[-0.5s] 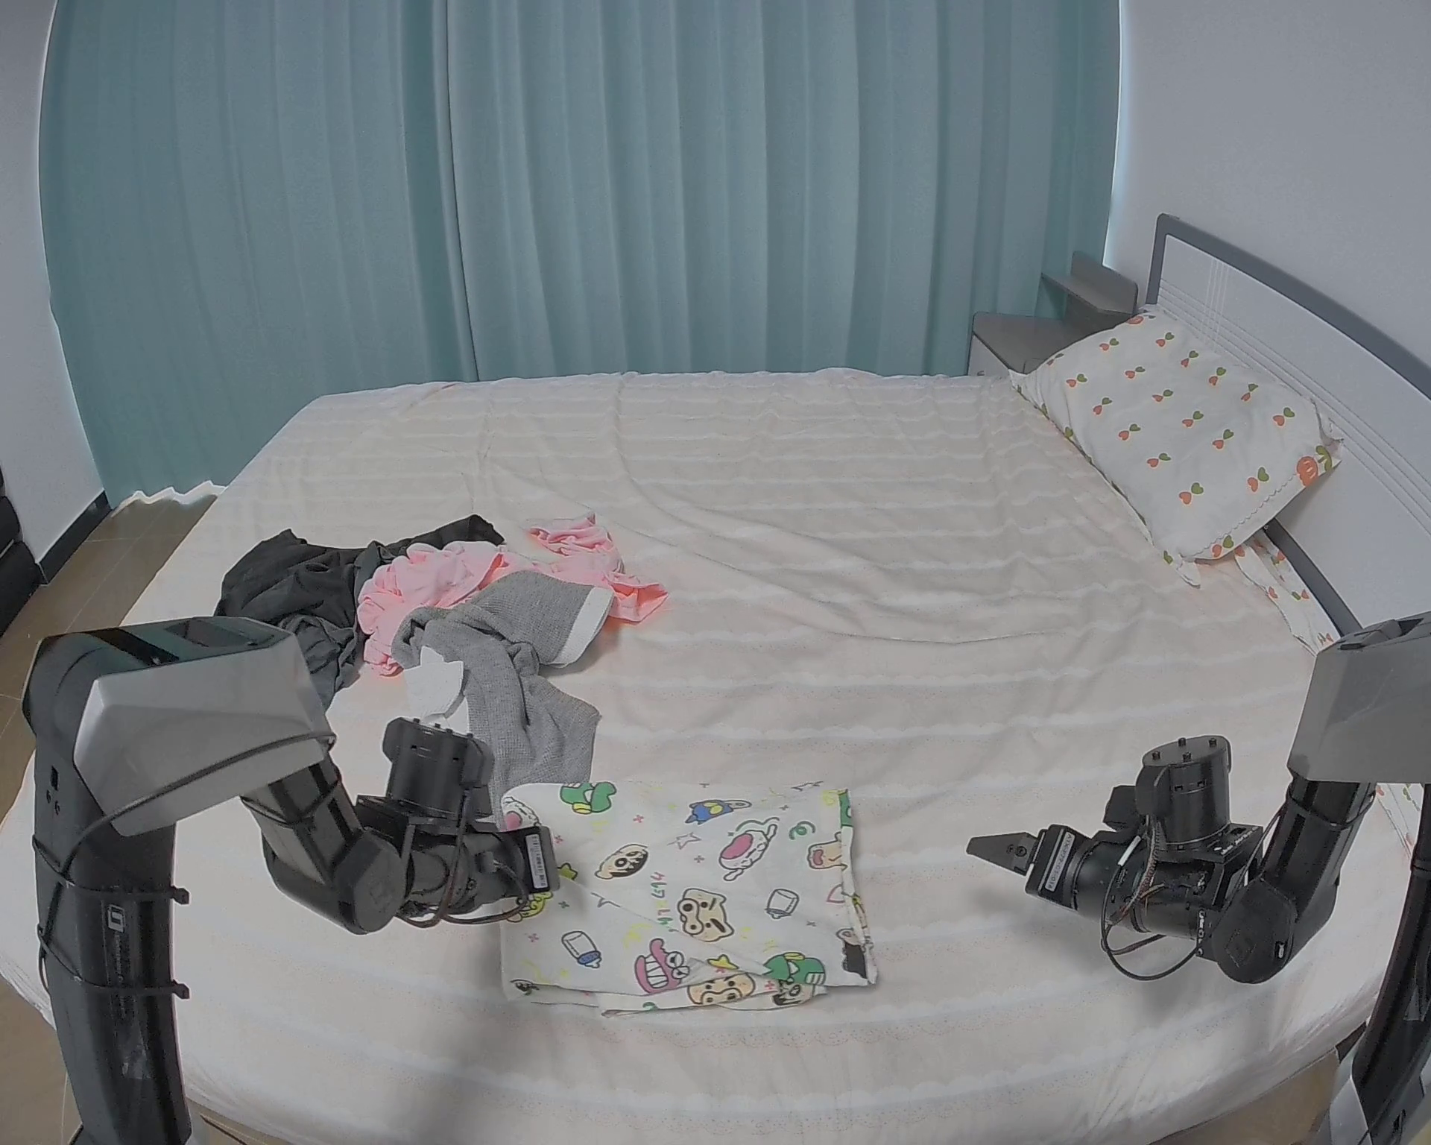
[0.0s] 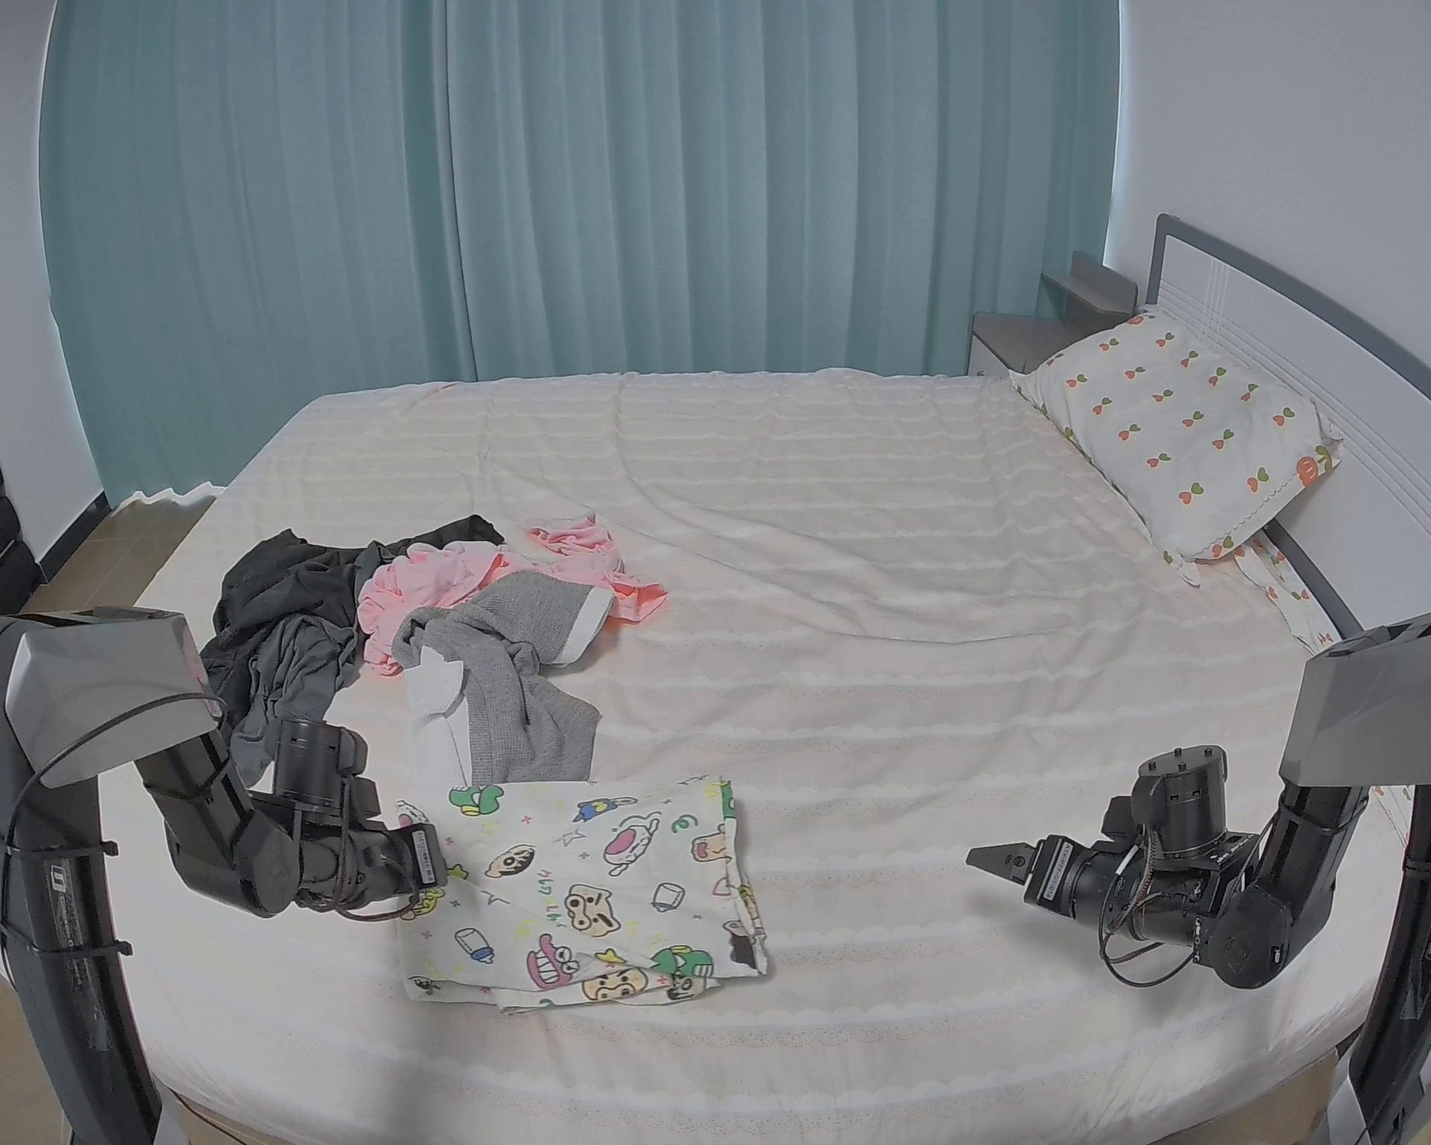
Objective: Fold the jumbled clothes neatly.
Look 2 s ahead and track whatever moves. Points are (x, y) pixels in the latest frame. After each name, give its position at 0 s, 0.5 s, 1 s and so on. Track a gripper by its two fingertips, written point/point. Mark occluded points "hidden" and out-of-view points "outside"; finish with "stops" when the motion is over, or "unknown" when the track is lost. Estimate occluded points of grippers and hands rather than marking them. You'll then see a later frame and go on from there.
white cartoon-print garment: (577, 892) (538, 889) stops
robot's left gripper: (427, 868)/(432, 866) (381, 863)/(394, 858) (320, 825)/(386, 781) (239, 721)/(296, 664) (169, 770)/(204, 743)
robot's right gripper: (973, 856)/(1044, 889) (971, 859)/(1044, 892) (1013, 798)/(1085, 835) (1152, 710)/(1225, 734) (1309, 791)/(1373, 781)

